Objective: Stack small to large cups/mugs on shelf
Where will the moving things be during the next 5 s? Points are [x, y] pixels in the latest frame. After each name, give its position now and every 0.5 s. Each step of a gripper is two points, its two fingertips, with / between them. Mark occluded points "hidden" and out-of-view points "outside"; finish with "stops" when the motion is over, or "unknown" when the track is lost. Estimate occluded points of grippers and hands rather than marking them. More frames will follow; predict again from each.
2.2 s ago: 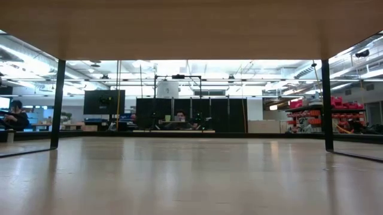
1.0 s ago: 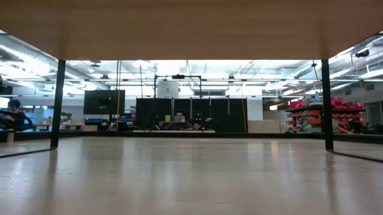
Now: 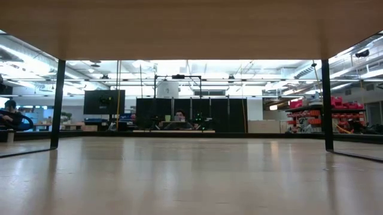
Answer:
left gripper: outside outside [30, 21]/[15, 12] [54, 33]/[39, 18] [54, 30]/[39, 15] [58, 33]/[45, 18] [63, 36]/[51, 21] [113, 46]/[103, 31] [128, 49]/[119, 33] [134, 50]/[125, 34] [141, 51]/[132, 35]

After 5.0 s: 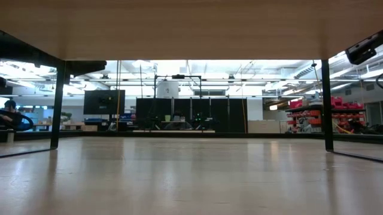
right gripper: [320, 33]/[338, 15] [318, 33]/[336, 15] [309, 35]/[326, 17] [288, 42]/[301, 25] [275, 46]/[286, 30] [271, 46]/[281, 32] [270, 45]/[278, 33] stops

